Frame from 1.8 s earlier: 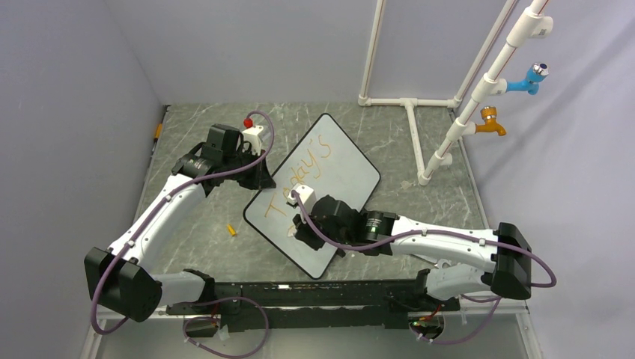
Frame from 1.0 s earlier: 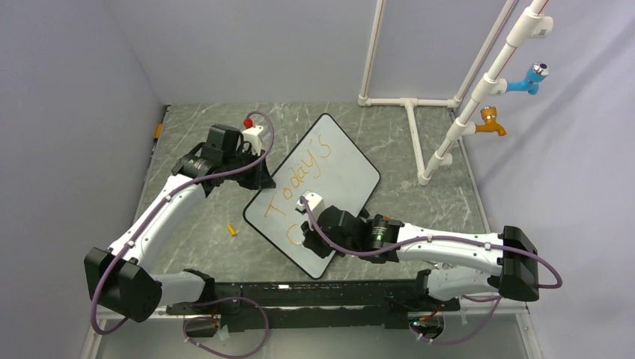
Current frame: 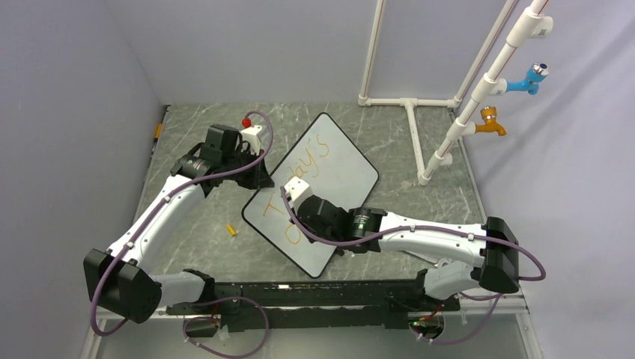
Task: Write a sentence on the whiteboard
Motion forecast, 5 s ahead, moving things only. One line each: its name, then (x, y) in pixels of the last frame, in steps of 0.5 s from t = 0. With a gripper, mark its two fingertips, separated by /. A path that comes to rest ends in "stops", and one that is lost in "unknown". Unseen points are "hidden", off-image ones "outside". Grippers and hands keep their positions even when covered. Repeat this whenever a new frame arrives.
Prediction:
white marker with orange tip: (303, 220) (304, 220) (308, 224) (312, 227) (316, 227) (316, 217) (319, 205) (323, 193) stops
robot's right gripper: (300, 223)/(302, 220) (300, 223)/(302, 221) (304, 228)/(306, 226) (307, 229)/(309, 227) (312, 229)/(314, 228) (311, 222)/(313, 220) (324, 191)/(327, 189) (320, 190)/(322, 189) (319, 191)/(321, 190) (317, 193)/(319, 192) (313, 196)/(315, 194)

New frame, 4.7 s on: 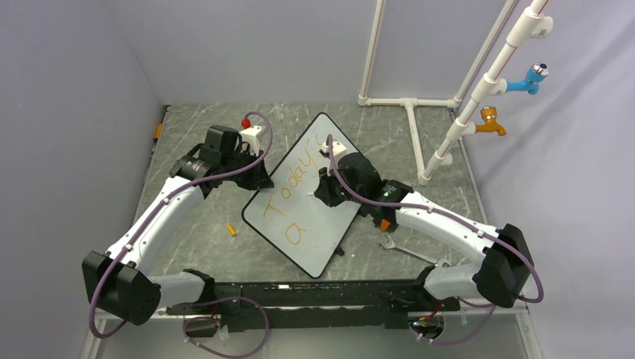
white marker with orange tip: (319, 192) (321, 197) (322, 201) (322, 201) (322, 193) (323, 194) (328, 202) (329, 212) (323, 210) (316, 208) (326, 193)
robot's right gripper: (316, 193)/(318, 192) (314, 199)/(316, 198) (317, 205)/(319, 204) (320, 202)/(322, 201) (317, 192)/(319, 191) (317, 193)/(320, 192) (324, 204)/(326, 202) (324, 215)/(326, 213) (316, 222)/(318, 221) (313, 209)/(315, 208) (326, 189)/(329, 188)

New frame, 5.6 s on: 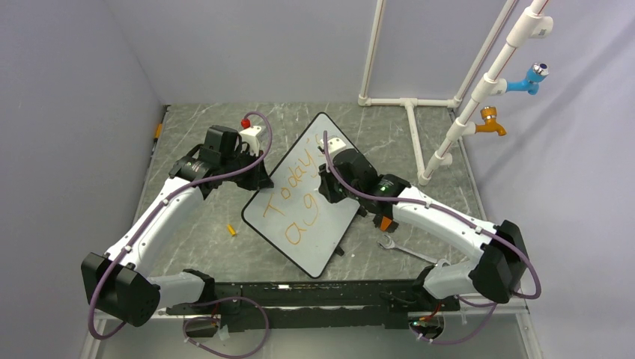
robot's right gripper: (321, 189)/(323, 188) (320, 186)/(323, 185) (321, 185)/(324, 184) (322, 189)/(324, 188) (326, 197)/(328, 196) (329, 201)/(332, 200) (331, 194)/(333, 193) (326, 181)/(329, 180) (318, 182)/(320, 181) stops

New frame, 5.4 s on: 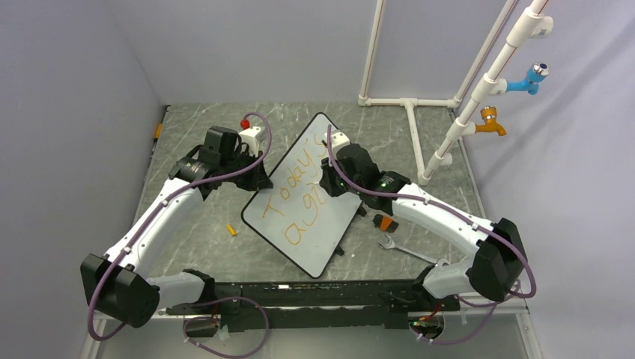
white marker with orange tip: (325, 183) (338, 175) (342, 169) (339, 169) (337, 170) (333, 172) (332, 174) (336, 180) (341, 188) (345, 198) (346, 203)
robot's right gripper: (322, 182)/(324, 181) (337, 173)/(339, 173) (337, 168)/(339, 167) (338, 166)/(341, 165) (333, 169)/(335, 169) (329, 172)/(330, 171) (327, 174)/(329, 173) (332, 181)/(334, 180) (338, 188)/(340, 187) (342, 199)/(344, 198) (342, 204)/(344, 204)

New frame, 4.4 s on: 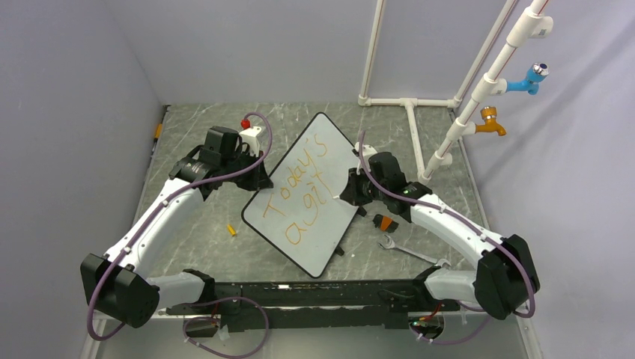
white marker with orange tip: (345, 196) (346, 204) (342, 195) (338, 187) (335, 184) (334, 182) (337, 172) (339, 161) (341, 166) stops
robot's right gripper: (342, 196)/(344, 196) (342, 204)/(344, 203) (339, 195)/(341, 194) (334, 185)/(336, 184) (330, 184)/(332, 184) (330, 182)/(332, 181) (332, 175)/(334, 175) (335, 161)/(338, 160) (338, 165)/(340, 165) stops

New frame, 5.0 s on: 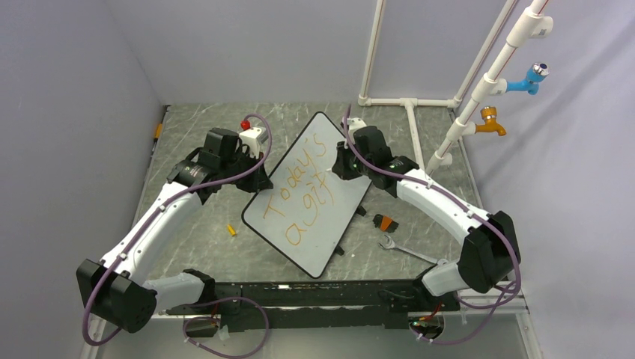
white marker with orange tip: (338, 170) (341, 166) (341, 162) (339, 162) (339, 162) (341, 169) (345, 177) (347, 178) (349, 173) (351, 169) (356, 168)
robot's right gripper: (334, 169)/(337, 168) (337, 166)/(339, 165) (336, 162)/(338, 161) (335, 161)/(338, 160) (334, 161)/(336, 161) (336, 169)/(339, 169) (340, 179)/(343, 178) (344, 179)/(346, 179) (343, 172)/(345, 172) (347, 167)/(349, 167) (353, 168)/(355, 168)

